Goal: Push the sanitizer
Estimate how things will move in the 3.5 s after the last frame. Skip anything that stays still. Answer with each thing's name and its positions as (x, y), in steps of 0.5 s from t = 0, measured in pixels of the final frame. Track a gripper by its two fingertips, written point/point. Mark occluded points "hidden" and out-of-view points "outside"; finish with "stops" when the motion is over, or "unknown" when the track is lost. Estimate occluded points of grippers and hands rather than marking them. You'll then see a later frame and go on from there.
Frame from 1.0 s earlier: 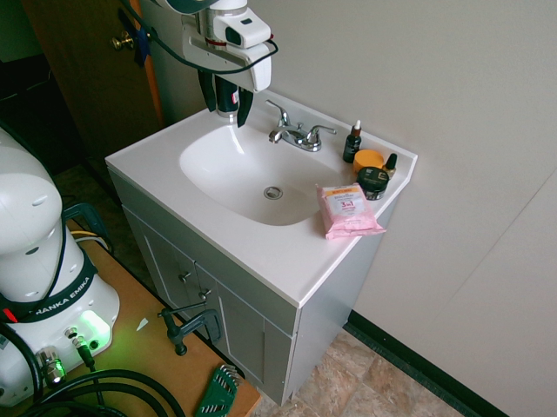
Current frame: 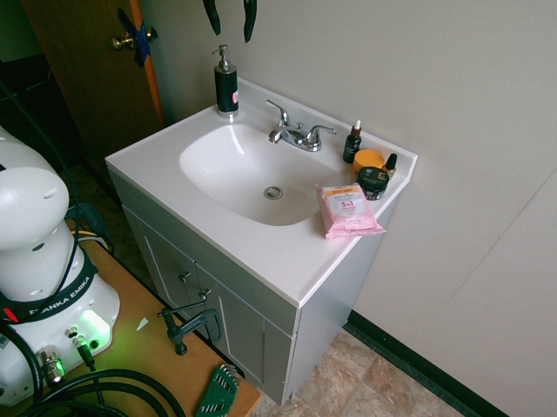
gripper: (249, 36)/(221, 29) (236, 26)/(217, 22) (227, 31)/(217, 29) (223, 38)/(223, 38) (224, 43)/(224, 43) (224, 47)/(224, 47) (237, 31)/(237, 31) (241, 64)/(240, 64)

